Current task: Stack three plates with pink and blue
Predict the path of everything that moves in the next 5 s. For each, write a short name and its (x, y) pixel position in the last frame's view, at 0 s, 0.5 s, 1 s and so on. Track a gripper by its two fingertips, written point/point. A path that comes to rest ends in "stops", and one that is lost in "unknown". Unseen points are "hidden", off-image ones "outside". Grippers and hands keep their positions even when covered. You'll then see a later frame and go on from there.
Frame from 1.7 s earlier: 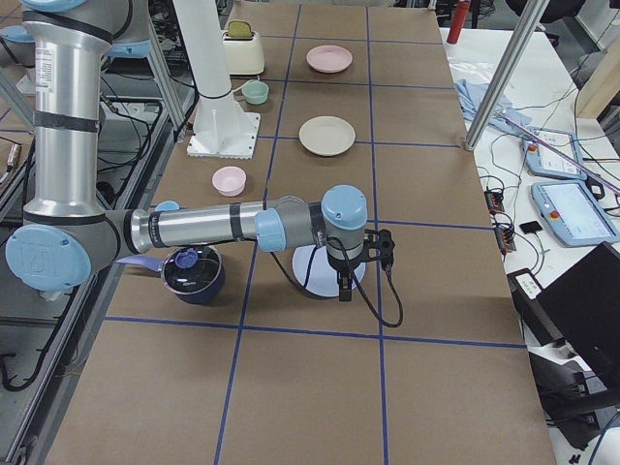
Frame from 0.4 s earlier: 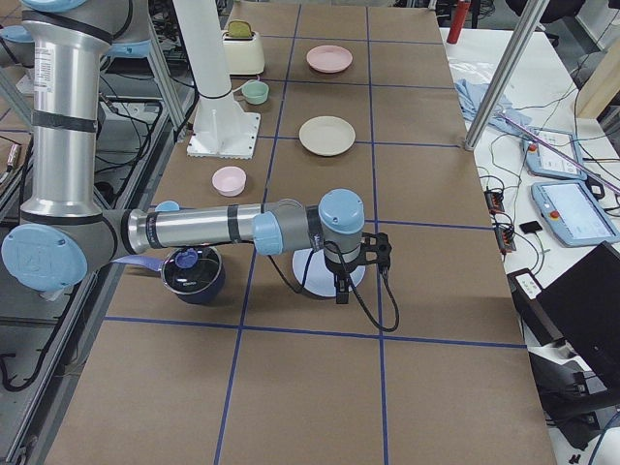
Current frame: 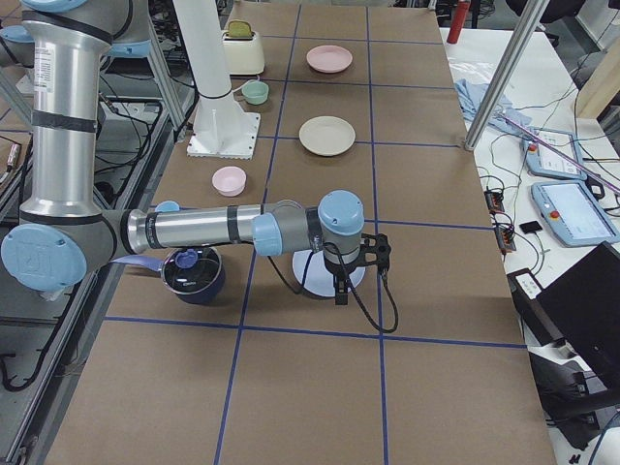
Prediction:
pink plate: (329, 59) (329, 59) (329, 59) (329, 59) (329, 59) (329, 59) (330, 59) (334, 58) (338, 57) (336, 82) (334, 107)
robot's left gripper: outside outside/(347, 7) (347, 24)/(341, 29) (342, 36)/(337, 40) (341, 42)/(336, 46) (338, 47)/(334, 50) (336, 50)/(333, 52) (335, 51)/(335, 51) (340, 47)/(340, 48) (341, 64)/(341, 65) (334, 97)/(334, 97)
robot's right gripper: (341, 266)/(342, 299) (342, 260)/(343, 292) (344, 251)/(345, 282) (344, 249)/(345, 281) (343, 249)/(345, 280) (343, 249)/(344, 281) (343, 249)/(344, 280) (342, 248)/(343, 279) (342, 246)/(343, 277) (342, 243)/(343, 274) (341, 242)/(343, 272)

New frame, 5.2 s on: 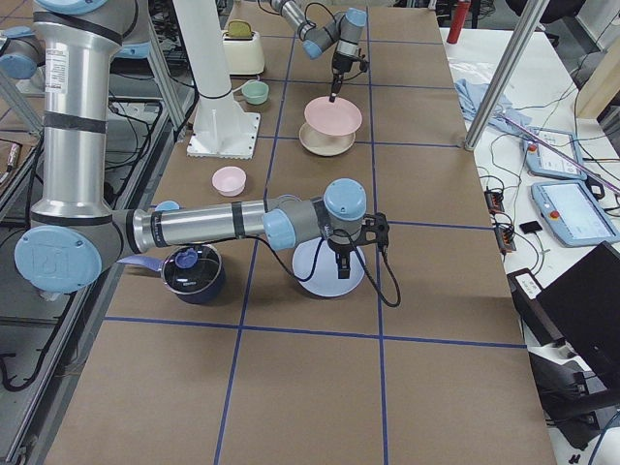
pink plate: (333, 116) (328, 126) (326, 131) stops
light blue plate: (328, 266) (328, 266) (328, 266) (328, 266) (328, 266) (329, 266) (329, 265) (329, 264) (329, 263) (329, 263) (337, 238)
robot's right gripper: (341, 241)/(343, 272) (340, 241)/(342, 272) (340, 240)/(343, 271) (339, 240)/(342, 270) (333, 243)/(334, 271) (332, 272)/(333, 300) (330, 275)/(331, 303) (328, 279)/(328, 304) (328, 280)/(328, 304) (327, 289)/(327, 301) (331, 275)/(331, 277)

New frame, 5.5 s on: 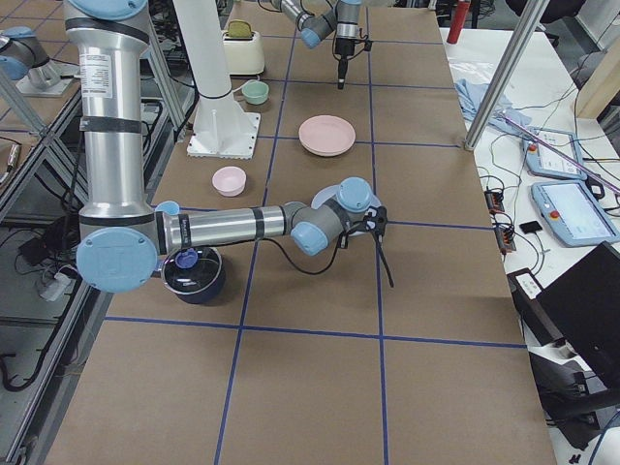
light blue plate: (346, 209) (353, 145) (343, 131) (330, 126) (325, 124) (326, 128) stops
robot's left gripper: (342, 87)/(341, 89) (354, 73)/(354, 74) (364, 58)/(364, 59) (365, 57)/(366, 58) (365, 57)/(366, 58) (365, 58)/(366, 58) (365, 58)/(365, 58) (364, 57)/(364, 58) (365, 46)/(362, 48) (367, 22)/(362, 26) outside/(367, 5)
robot's right gripper: (345, 229)/(345, 231) (346, 163)/(345, 164) (320, 141)/(320, 142) (312, 142)/(312, 143) (314, 142)/(314, 143) (316, 144)/(315, 145) (321, 139)/(318, 149) (339, 141)/(330, 162) (351, 175)/(345, 197) (361, 216)/(360, 242) (361, 241)/(363, 271)

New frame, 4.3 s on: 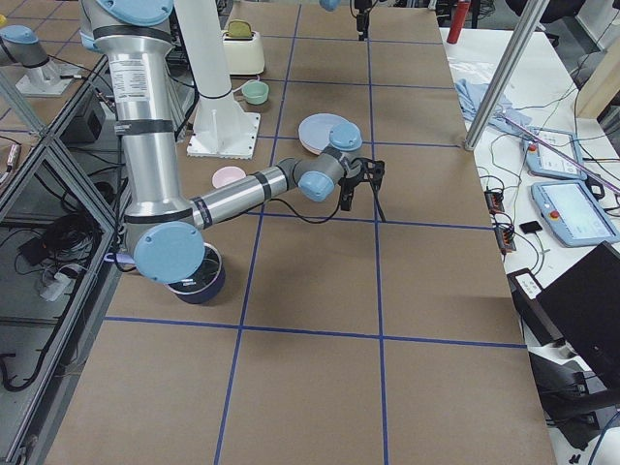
robot's left gripper: (367, 30)/(362, 33) (369, 8)/(364, 14) outside/(363, 6) (367, 4)/(361, 11) (366, 5)/(360, 12) (366, 4)/(360, 12) (362, 3)/(356, 10) (362, 2)/(355, 9) (362, 2)/(356, 9) (360, 0)/(354, 7) outside/(349, 4)
robot's right gripper: (358, 200)/(355, 225) (362, 236)/(364, 264) (360, 246)/(362, 276) (362, 250)/(363, 279) (361, 250)/(362, 280) (361, 250)/(362, 279) (363, 250)/(364, 279) (365, 248)/(367, 277) (365, 249)/(367, 278) (363, 252)/(365, 281) (361, 253)/(362, 282)

